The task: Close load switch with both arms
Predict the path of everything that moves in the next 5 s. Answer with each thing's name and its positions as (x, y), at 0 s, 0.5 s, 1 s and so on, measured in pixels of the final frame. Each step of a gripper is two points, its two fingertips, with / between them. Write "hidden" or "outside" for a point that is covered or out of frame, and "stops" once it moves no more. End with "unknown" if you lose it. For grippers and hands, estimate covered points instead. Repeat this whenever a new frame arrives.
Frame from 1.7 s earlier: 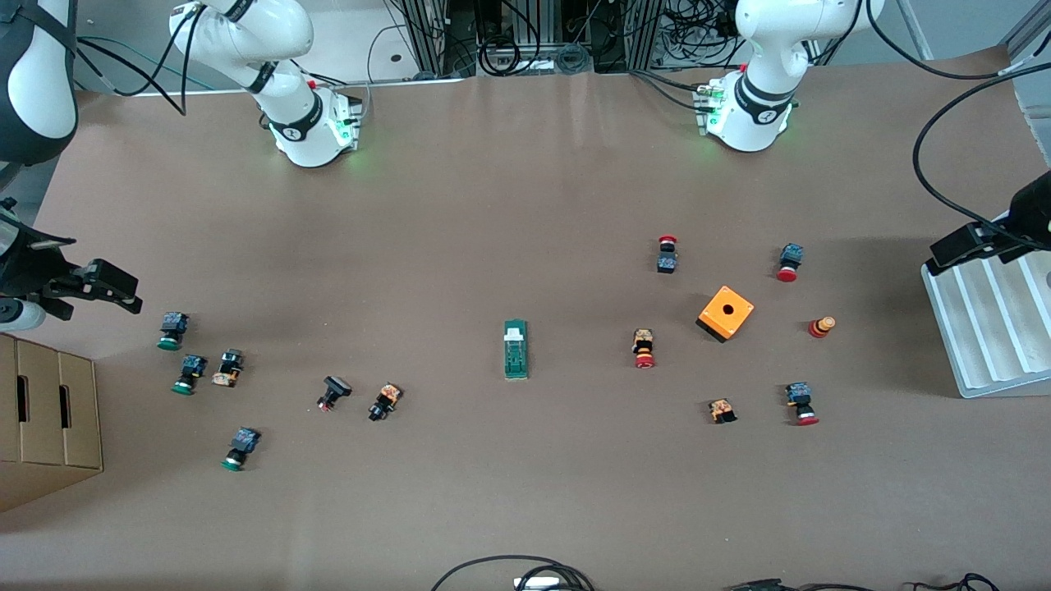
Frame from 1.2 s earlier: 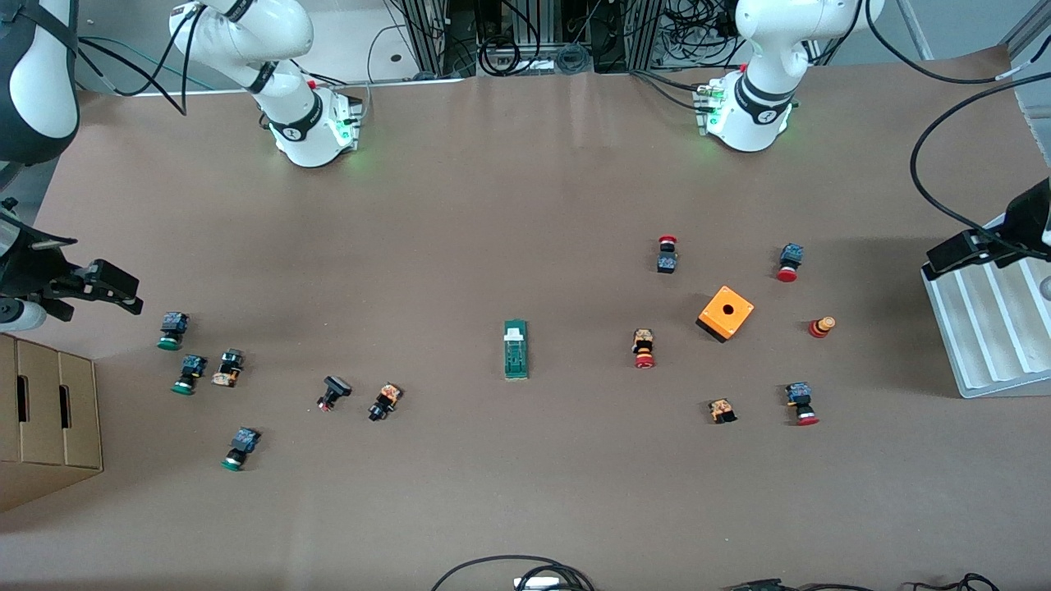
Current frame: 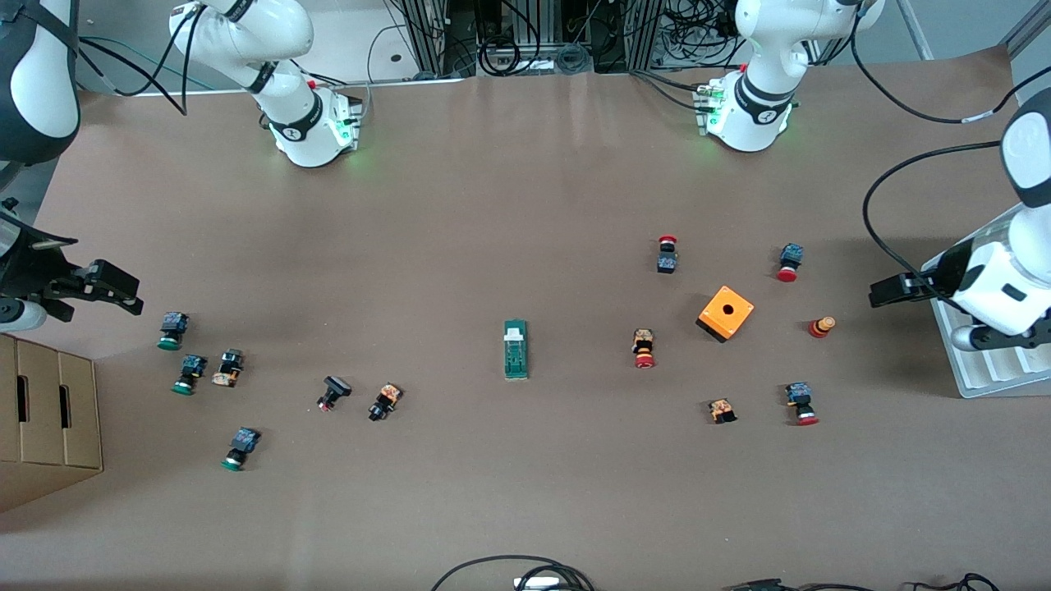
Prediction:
robot's left gripper: (879, 300)/(941, 293) (843, 311)/(905, 304) (790, 317)/(851, 300) (747, 320)/(804, 297) (665, 319)/(719, 299) (577, 308)/(630, 293) (532, 300)/(582, 285) (502, 304)/(548, 290) (494, 321)/(539, 310) (485, 330)/(530, 325) (491, 333)/(535, 329)
robot's right gripper: (76, 316)/(140, 310) (76, 316)/(140, 310) (76, 316)/(139, 310) (76, 316)/(139, 310) (76, 316)/(140, 310) (76, 316)/(139, 310) (76, 316)/(140, 310) (75, 317)/(139, 311) (80, 317)/(143, 311) (155, 328)/(215, 315) (228, 336)/(284, 323)

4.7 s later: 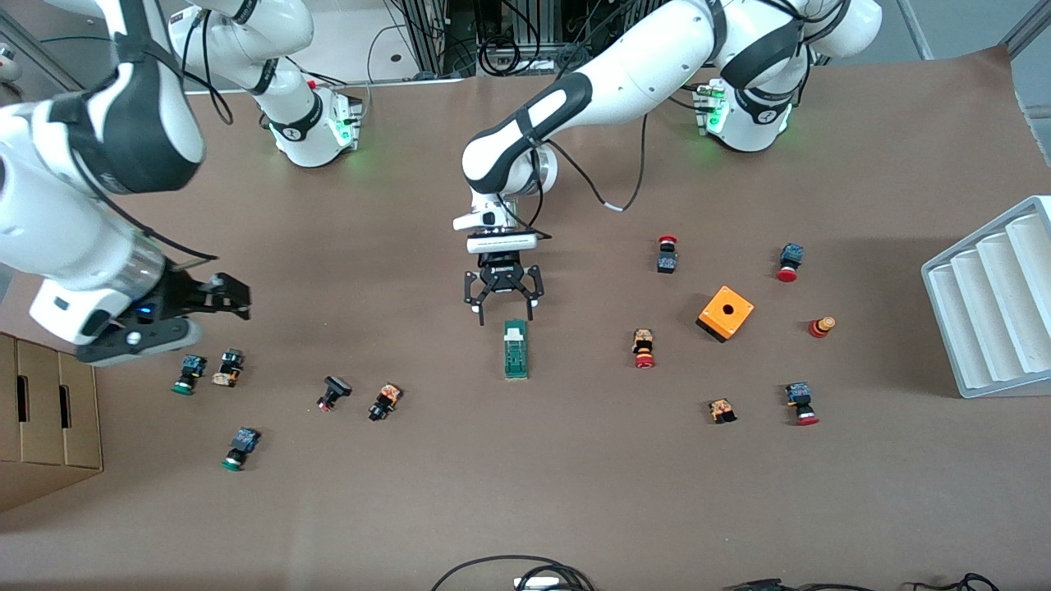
robot's left gripper: (486, 330)/(531, 324) (497, 336)/(539, 331) (495, 334)/(537, 329) (493, 334)/(535, 329) (493, 334)/(535, 329) (495, 334)/(536, 329) (496, 334)/(537, 329) (497, 333)/(535, 328) (503, 335)/(531, 332) stops
robot's right gripper: (187, 330)/(246, 315) (271, 340)/(324, 334) (376, 327)/(423, 339) (448, 323)/(482, 352) (480, 316)/(506, 350) (505, 319)/(521, 351) (509, 322)/(525, 356) (504, 325)/(518, 356) (509, 330)/(519, 355) (514, 326)/(523, 351) (515, 322)/(523, 343)

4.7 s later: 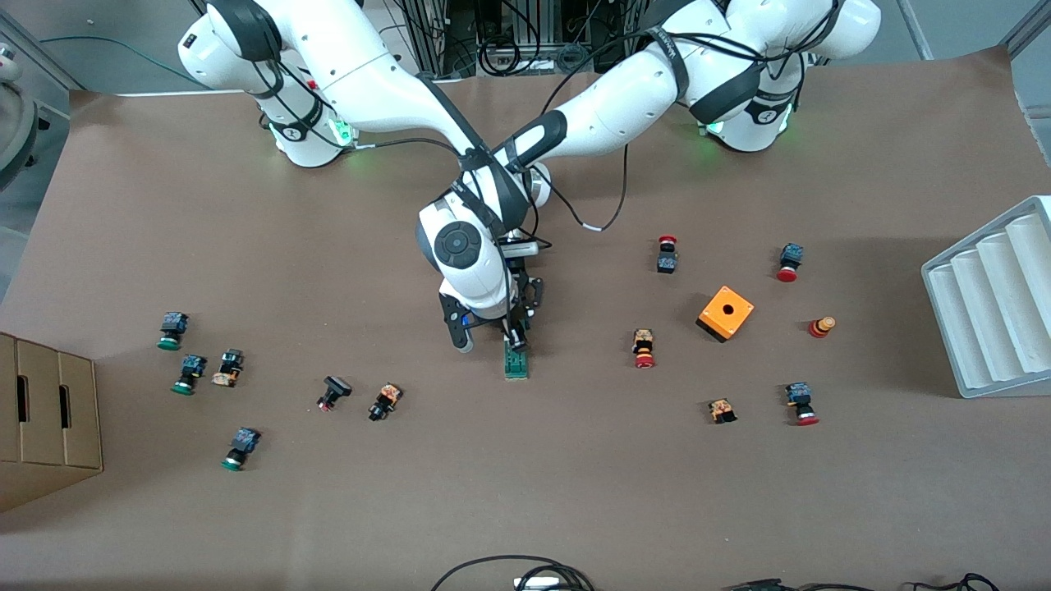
robot's right gripper: (516, 322)/(525, 346) (514, 322)/(521, 342) (514, 324)/(520, 341) (513, 327)/(519, 341) (514, 329)/(518, 340) (513, 329)/(518, 340) (513, 330)/(517, 339) (513, 333)/(517, 342) (515, 343)/(518, 352) (516, 346)/(519, 355) (517, 351)/(520, 361)

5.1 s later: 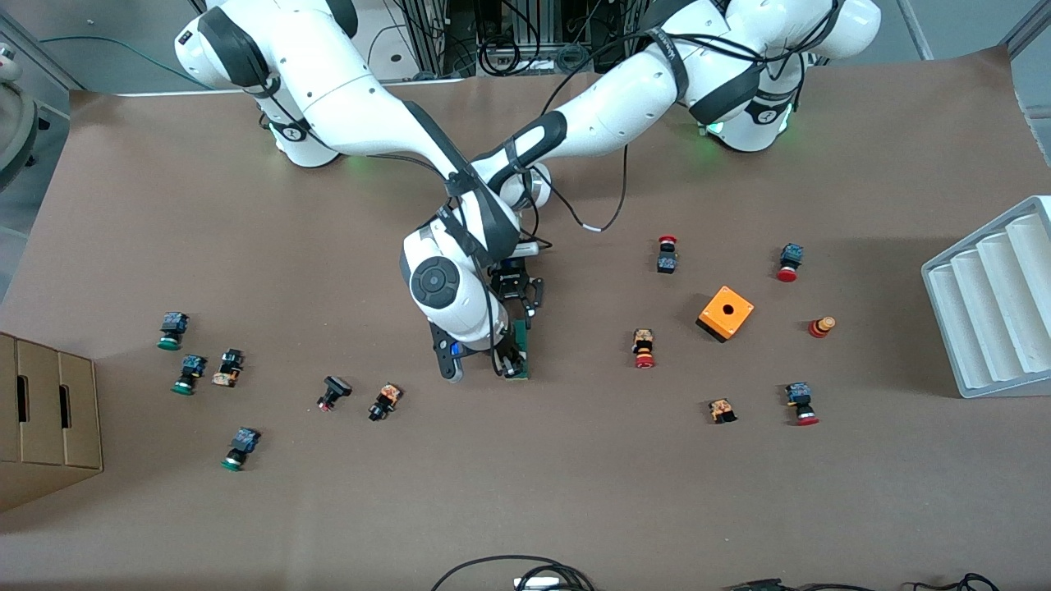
robot's left gripper: (506, 336)/(530, 333) (506, 336)/(530, 332) (505, 336)/(530, 332) (505, 336)/(530, 332) (505, 336)/(530, 332) (505, 336)/(530, 332) (504, 336)/(531, 332) (497, 333)/(538, 327) (505, 333)/(545, 323) (493, 325)/(535, 316) (479, 311)/(524, 300)
robot's right gripper: (518, 352)/(521, 362) (521, 358)/(524, 367) (520, 362)/(523, 371) (520, 370)/(523, 379) (518, 375)/(521, 385) (507, 374)/(514, 398) (394, 358)/(420, 398) (235, 330)/(281, 344) (127, 279)/(186, 275) (121, 279)/(177, 272) (122, 277)/(179, 269)

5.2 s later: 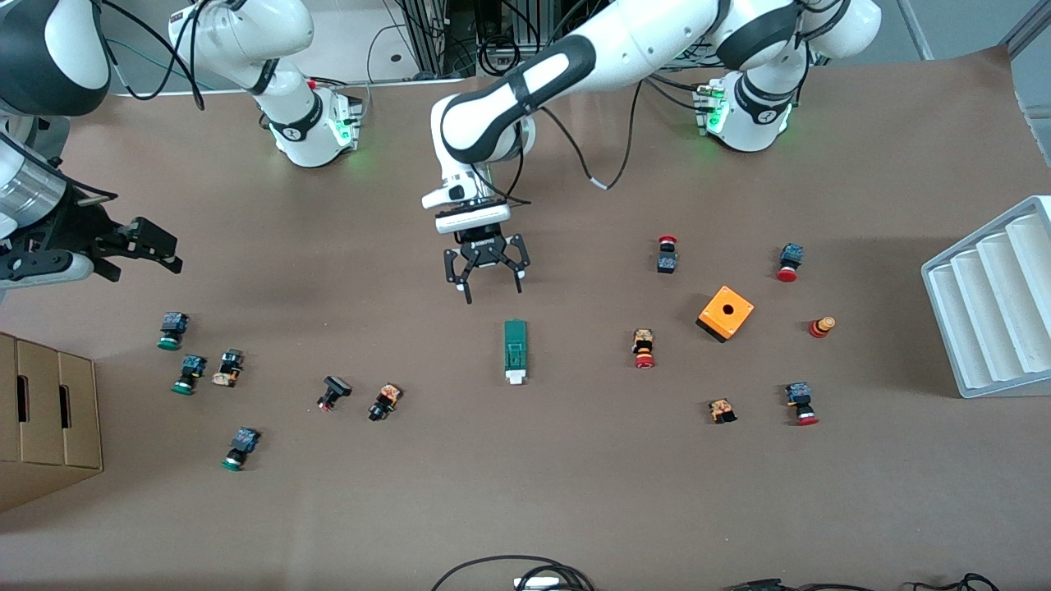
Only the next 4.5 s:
robot's left gripper: (473, 307)/(519, 296) (474, 291)/(524, 280) (491, 277)/(544, 270) (510, 267)/(567, 264) (546, 268)/(611, 270) (583, 287)/(652, 295) (664, 308)/(738, 312) (752, 319)/(825, 312) (817, 328)/(887, 318) (882, 326)/(950, 315)

